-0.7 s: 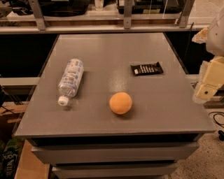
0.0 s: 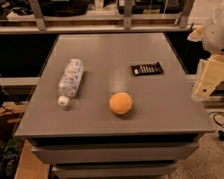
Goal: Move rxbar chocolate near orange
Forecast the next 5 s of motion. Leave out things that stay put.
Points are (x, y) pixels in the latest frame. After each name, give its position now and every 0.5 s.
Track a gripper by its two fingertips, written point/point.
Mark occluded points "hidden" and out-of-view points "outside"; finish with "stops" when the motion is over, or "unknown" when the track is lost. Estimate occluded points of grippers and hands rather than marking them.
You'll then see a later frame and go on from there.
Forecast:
robot gripper with cream fingers: (197, 99)/(189, 38) (185, 89)/(170, 34) (174, 79)/(155, 31) (164, 72)/(145, 28) (156, 72)/(138, 31) (150, 76)/(134, 41) (149, 80)/(134, 47) (151, 83)/(138, 53) (154, 82)/(141, 58) (153, 77)/(145, 63) (151, 73)/(146, 63)

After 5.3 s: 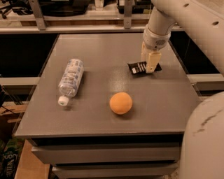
black rxbar chocolate bar: (145, 67) (144, 65) (148, 69) (155, 77) (161, 85) (161, 91) (160, 98) (158, 101) (156, 104) (155, 103) (155, 106)
robot gripper with cream fingers: (149, 71)/(144, 61) (151, 69)/(144, 57) (156, 72)/(148, 61) (162, 81)/(154, 68) (167, 89)/(160, 77) (167, 97)/(161, 83) (165, 104)/(160, 90) (163, 108)/(158, 93) (161, 111)/(157, 96) (160, 110)/(156, 95) (160, 112)/(155, 93)

